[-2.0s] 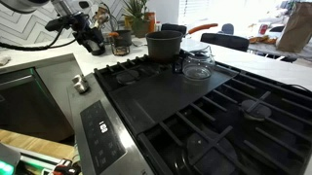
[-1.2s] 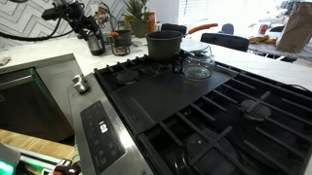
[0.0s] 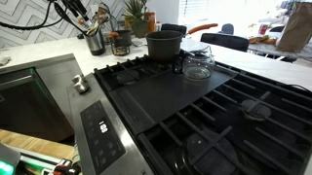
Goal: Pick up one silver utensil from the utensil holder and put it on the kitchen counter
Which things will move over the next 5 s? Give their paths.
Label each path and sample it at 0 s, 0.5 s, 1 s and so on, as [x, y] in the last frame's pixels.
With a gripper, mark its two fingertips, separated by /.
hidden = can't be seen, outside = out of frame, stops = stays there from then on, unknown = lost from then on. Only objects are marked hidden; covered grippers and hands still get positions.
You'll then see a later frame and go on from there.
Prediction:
silver utensil: [94, 31] [94, 31] [94, 31] [94, 31] [94, 31] [94, 31] [95, 28] [95, 20] [92, 12] [90, 6] hidden
gripper: [87, 20]/[78, 17] [90, 24]/[82, 18] [96, 27]/[90, 20] [98, 28]/[95, 25] [99, 29]/[96, 26] [99, 28]/[98, 27] [97, 24]/[97, 24] [97, 16]/[96, 15] [94, 7]/[94, 6] outside outside

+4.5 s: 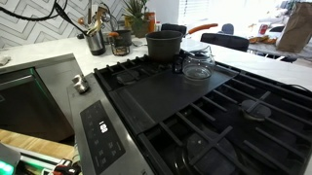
silver utensil: [90, 5] hidden hidden hidden hidden [138, 3] [141, 6] [141, 11] [139, 22] [136, 35] [134, 43]
gripper: outside outside outside outside outside [140, 3]/[140, 2] [138, 8]/[138, 7] [137, 12]/[137, 11] [137, 27]/[137, 26] [137, 39]/[137, 38] [135, 45]/[135, 45]

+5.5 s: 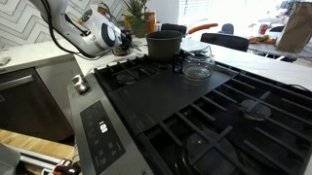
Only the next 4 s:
silver utensil: [135, 47] [137, 49] [136, 52] [135, 52] stops
gripper: [133, 48]/[133, 47] [136, 49]/[136, 48] [135, 50]/[136, 49] [133, 53]/[135, 48] [129, 52]/[134, 41] [128, 49]/[134, 38] [126, 35]/[135, 25] [103, 16]/[117, 10] [80, 15]/[95, 11]

